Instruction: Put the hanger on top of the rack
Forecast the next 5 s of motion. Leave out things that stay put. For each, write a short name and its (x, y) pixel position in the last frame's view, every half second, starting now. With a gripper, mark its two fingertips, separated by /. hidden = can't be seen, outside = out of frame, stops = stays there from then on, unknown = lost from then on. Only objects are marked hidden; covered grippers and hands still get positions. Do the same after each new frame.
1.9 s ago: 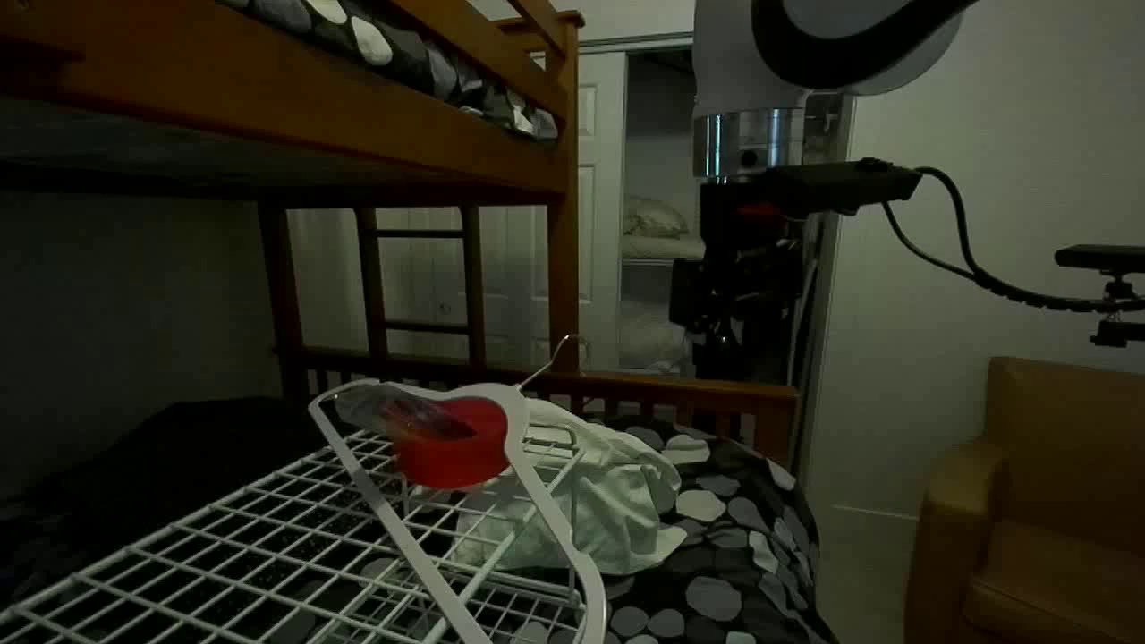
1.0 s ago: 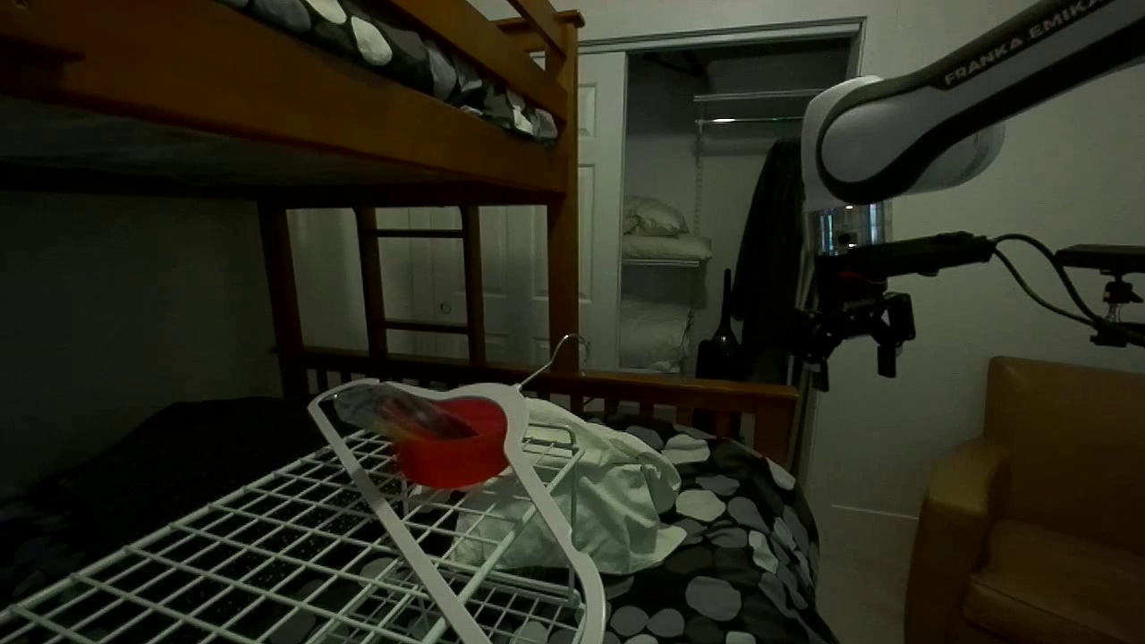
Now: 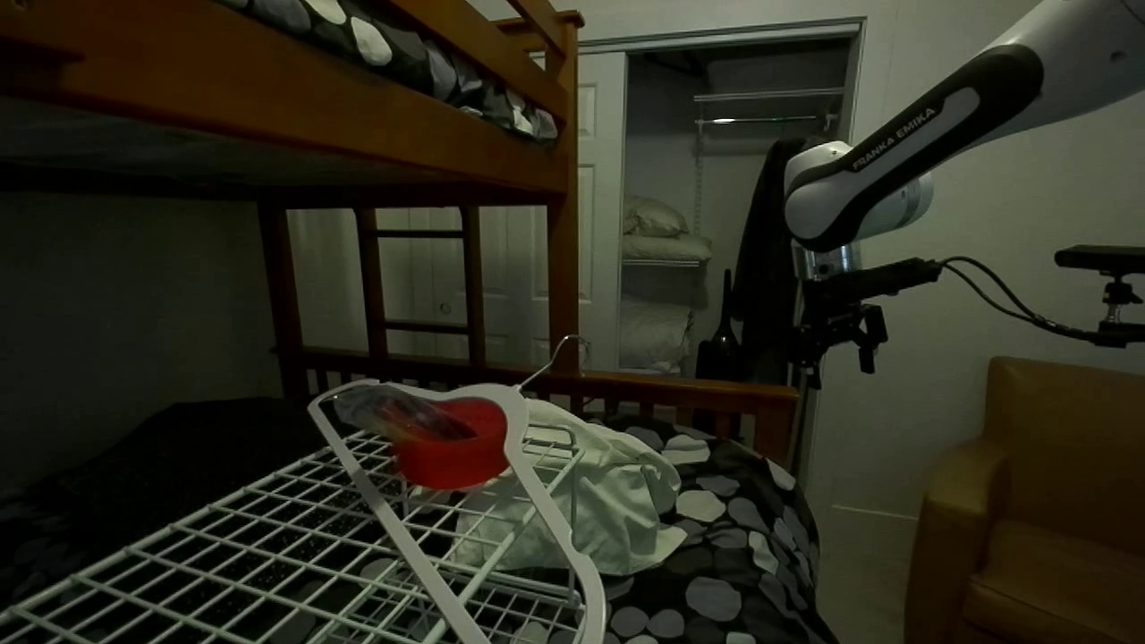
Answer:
gripper: (866, 372)/(818, 387) (861, 364)/(815, 382) (780, 347)/(752, 369) (664, 363)/(645, 384) (658, 376)/(638, 394) (635, 435)/(612, 451) (607, 446)/(588, 462) (604, 469)/(589, 481) (608, 468)/(595, 481) (607, 482)/(602, 487) (594, 442)/(592, 444)

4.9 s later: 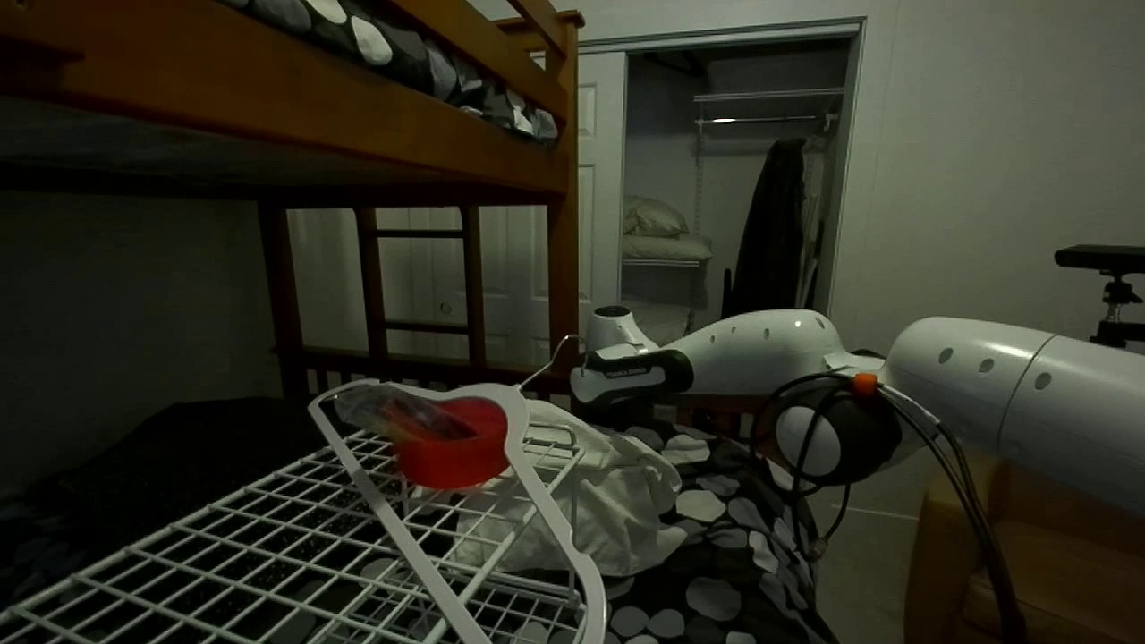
black plastic hanger: hidden (580, 401) (587, 361) (599, 326) (598, 310) (618, 302) (634, 298) (616, 287) (574, 265) (558, 254) (590, 243)
gripper: (596, 451)/(594, 452) (604, 416)/(602, 418) (638, 387)/(636, 389) (652, 345)/(651, 347) (645, 335)/(643, 337) (691, 307)/(689, 308) (706, 297)/(705, 298) (692, 296)/(691, 296) (619, 281)/(618, 283) (617, 283)/(616, 284) (633, 279)/(630, 280)

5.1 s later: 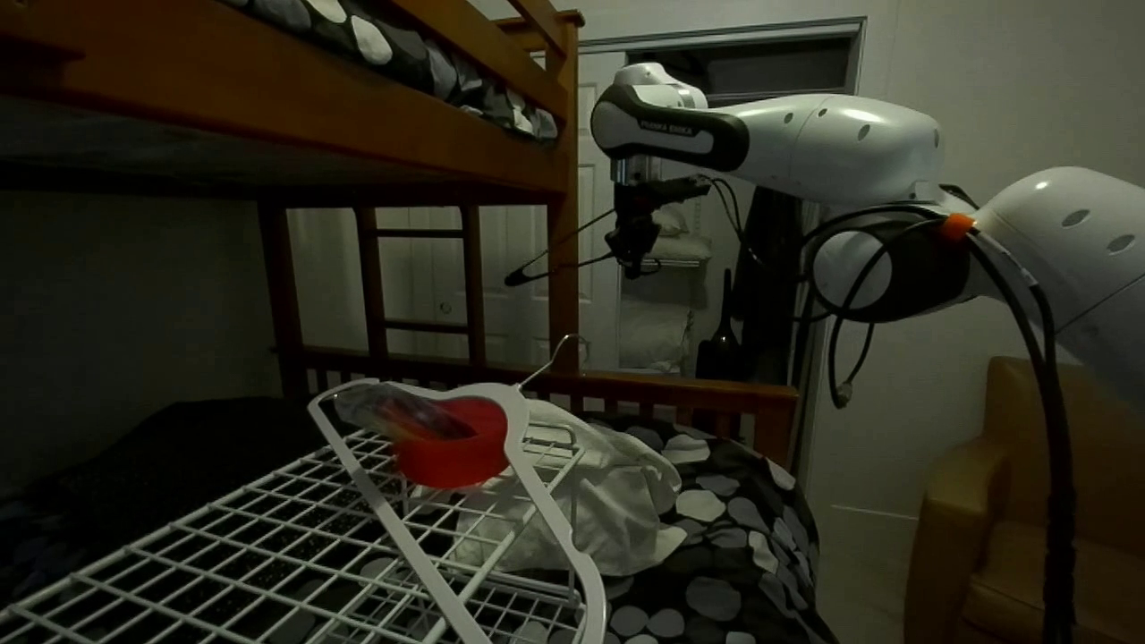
black plastic hanger: (596, 241) (614, 245) (618, 249) (606, 242) (567, 211) (531, 202) (511, 198) (511, 206) (505, 217) (489, 213) (427, 212)
gripper: (636, 277)/(633, 278) (646, 278)/(643, 279) (646, 281)/(643, 282) (628, 279)/(624, 279) (566, 231)/(561, 230) (525, 213)/(520, 211) (518, 207)/(514, 204) (524, 213)/(520, 209) (563, 178)/(557, 174) (564, 178)/(558, 174) (527, 172)/(521, 166)

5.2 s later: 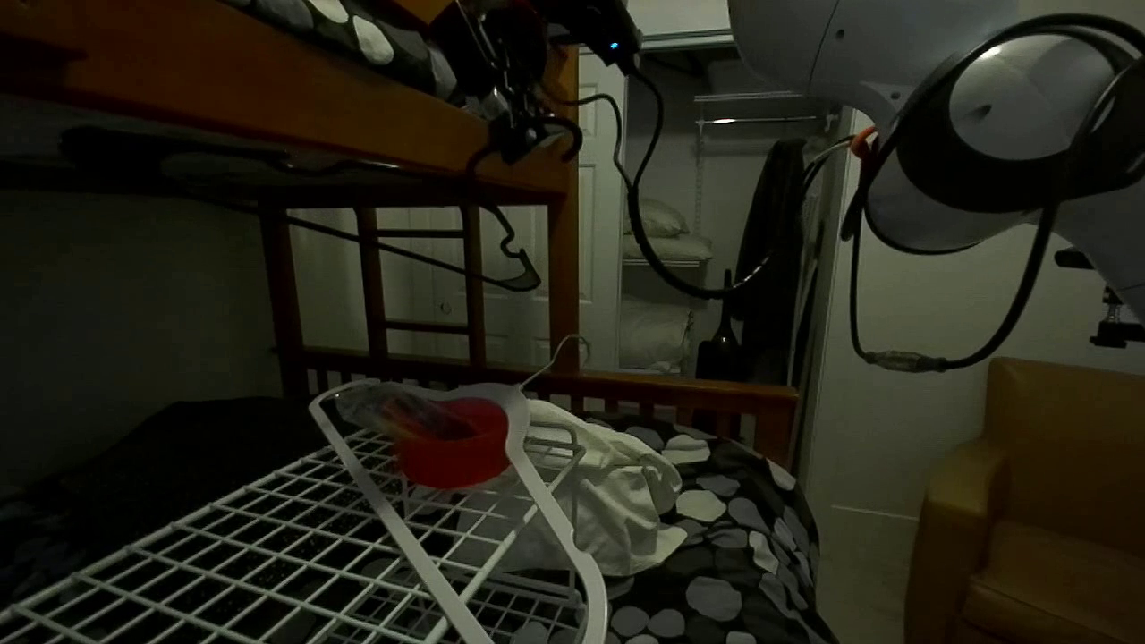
black plastic hanger: (403, 211) (355, 270) (429, 420) (458, 418) (463, 407) (413, 377) (323, 355) (278, 400) (292, 444) (305, 488) (337, 538)
gripper: (514, 158)/(507, 152) (549, 167)/(539, 159) (651, 258)/(644, 257) (665, 341)/(661, 345) (643, 314)/(640, 318) (583, 326)/(580, 329) (496, 323)/(493, 325) (462, 355)/(461, 356) (469, 358)/(471, 358) (493, 358)/(498, 356) (490, 346)/(498, 344)

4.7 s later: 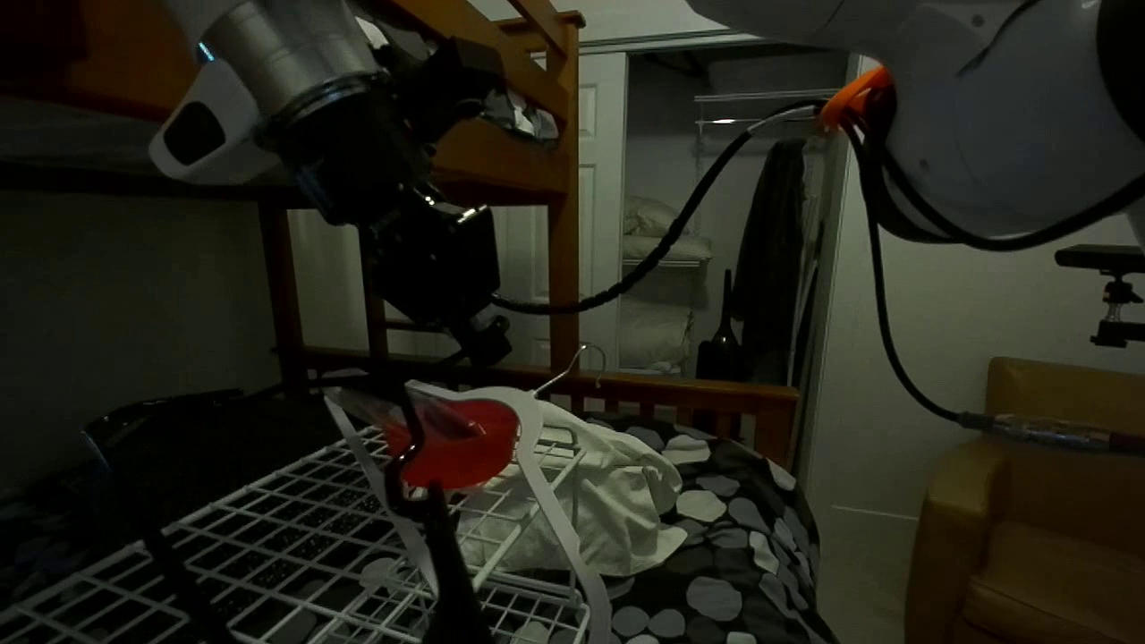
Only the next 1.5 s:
black plastic hanger: (318, 504) (347, 555) (343, 563) (343, 563)
gripper: (493, 355)/(499, 354) (483, 346)/(502, 341) (455, 334)/(516, 318) (459, 302)/(506, 294)

